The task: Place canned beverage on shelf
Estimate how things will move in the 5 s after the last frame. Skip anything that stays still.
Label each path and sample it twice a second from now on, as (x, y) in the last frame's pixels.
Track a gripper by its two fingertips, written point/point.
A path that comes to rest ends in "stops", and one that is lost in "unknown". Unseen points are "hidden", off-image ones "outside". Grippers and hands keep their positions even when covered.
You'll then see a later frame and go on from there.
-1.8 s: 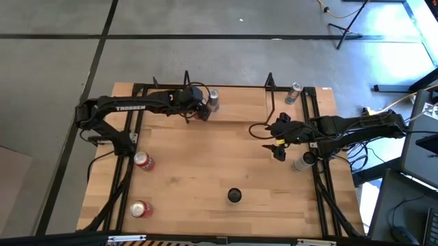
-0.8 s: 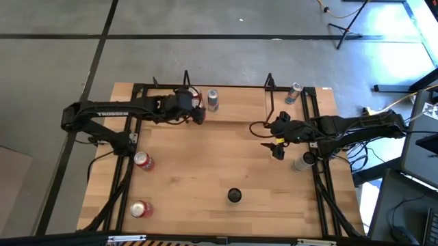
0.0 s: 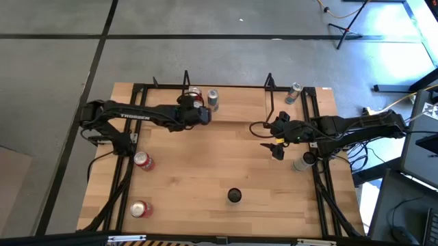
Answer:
robot's left gripper: (192, 106)/(204, 107) (190, 106)/(201, 106) (188, 103)/(201, 104) (187, 103)/(201, 104) (188, 102)/(202, 105) (196, 102)/(207, 108) (208, 114)/(220, 121) (200, 111)/(213, 116) (200, 111)/(213, 116) (215, 141)/(219, 152) (188, 172)/(189, 187)
robot's right gripper: (260, 143)/(264, 128) (260, 144)/(264, 129) (261, 144)/(263, 129) (261, 144)/(263, 129) (261, 146)/(263, 130) (260, 146)/(263, 130) (260, 145)/(263, 130) (260, 145)/(263, 130) (260, 145)/(263, 130) (257, 151)/(258, 136) (248, 173)/(246, 158)

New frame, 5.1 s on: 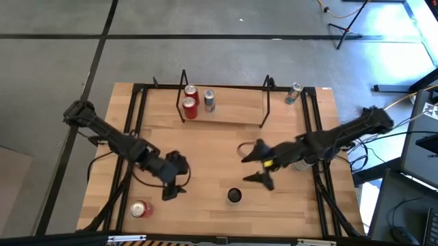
white can with black lid: (234, 196) hidden hidden (236, 179) (239, 124) (246, 113) (253, 103) (255, 98) stops
robot's left gripper: (186, 174)/(186, 191) (181, 182)/(179, 199) (180, 183)/(178, 201) (175, 179)/(174, 196) (178, 159)/(180, 175) (180, 152)/(184, 167) (181, 151)/(184, 166) (181, 151)/(184, 166) (181, 151)/(184, 166) (180, 150)/(184, 166) (181, 147)/(185, 162)
robot's right gripper: (242, 179)/(242, 163) (235, 204)/(234, 186) (232, 206)/(232, 189) (229, 183)/(231, 173) (240, 111)/(246, 104) (250, 92)/(257, 87) (251, 93)/(259, 89) (249, 91)/(261, 83) (282, 84)/(294, 77) (293, 83)/(305, 79) (291, 87)/(302, 83)

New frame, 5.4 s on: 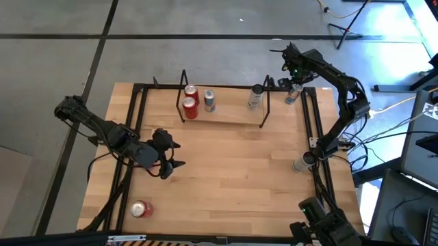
slim blue and silver can: (293, 94) (292, 95) (289, 93) (267, 120) (245, 146) (226, 167) (222, 166) (218, 165) (214, 160) (210, 135) (207, 110)
robot's left gripper: (181, 147)/(185, 162) (181, 147)/(186, 162) (181, 147)/(186, 162) (182, 149)/(186, 164) (186, 156)/(188, 171) (205, 160)/(206, 172) (204, 177)/(204, 180) (207, 173)/(207, 176) (199, 163)/(199, 166) (179, 144)/(179, 146) (179, 143)/(180, 146)
robot's right gripper: (291, 87)/(302, 83) (287, 93)/(298, 89) (287, 90)/(294, 87) (281, 104)/(288, 100) (273, 137)/(278, 130) (230, 174)/(231, 164) (219, 177)/(220, 167) (217, 169)/(218, 159) (215, 154)/(217, 145) (215, 112)/(219, 104) (206, 108)/(210, 100)

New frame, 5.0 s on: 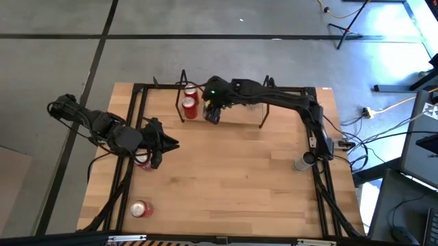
robot's left gripper: (179, 143)/(180, 146) (178, 143)/(179, 146) (178, 144)/(179, 147) (179, 143)/(180, 146) (178, 138)/(180, 149) (142, 147)/(152, 156) (137, 149)/(148, 157) (135, 152)/(146, 161) (137, 154)/(148, 163) (139, 155)/(149, 164) (144, 157)/(152, 167)
robot's right gripper: (206, 108)/(210, 100) (205, 110)/(209, 102) (203, 110)/(209, 98) (203, 116)/(208, 103) (213, 155)/(215, 139) (223, 176)/(228, 161) (220, 180)/(225, 165) stops

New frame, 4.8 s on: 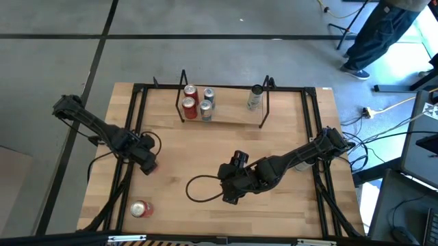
red soda can: (147, 163) (158, 164) (183, 167) hidden hidden (219, 171) stops
robot's left gripper: (140, 156)/(150, 166) (151, 160)/(156, 169) (184, 160)/(187, 171) (215, 160)/(218, 171) (215, 163)/(219, 178) (198, 167)/(199, 186) (177, 173)/(179, 190) stops
robot's right gripper: (221, 183)/(226, 167) (227, 183)/(231, 167) (250, 179)/(252, 163) (265, 174)/(266, 160) (263, 177)/(263, 162) (238, 181)/(238, 165) (215, 174)/(218, 160) (214, 176)/(216, 163) stops

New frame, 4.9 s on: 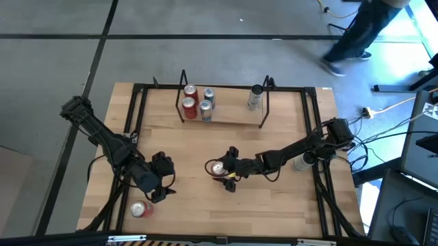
red soda can: (219, 169) (216, 168) (222, 130) (224, 103) (224, 103) (226, 104) stops
red soda can: (141, 209) (141, 209) (141, 209) (141, 209) (141, 209) (141, 209) (141, 209) (141, 209) (147, 203) (157, 192) (167, 182)
robot's left gripper: (175, 174)/(176, 191) (173, 176)/(173, 193) (174, 170)/(174, 188) (176, 165)/(177, 183) (177, 163)/(179, 180) (177, 164)/(178, 181) (177, 169)/(177, 187) (150, 198)/(146, 215) (125, 211)/(126, 228) (132, 198)/(137, 214) (153, 167)/(155, 184)
robot's right gripper: (213, 178)/(215, 162) (211, 173)/(213, 161) (216, 131)/(222, 120) (219, 103)/(225, 94) (219, 103)/(225, 95) (220, 104)/(228, 92) (218, 114)/(223, 102) (214, 175)/(217, 161) (199, 191)/(201, 177) stops

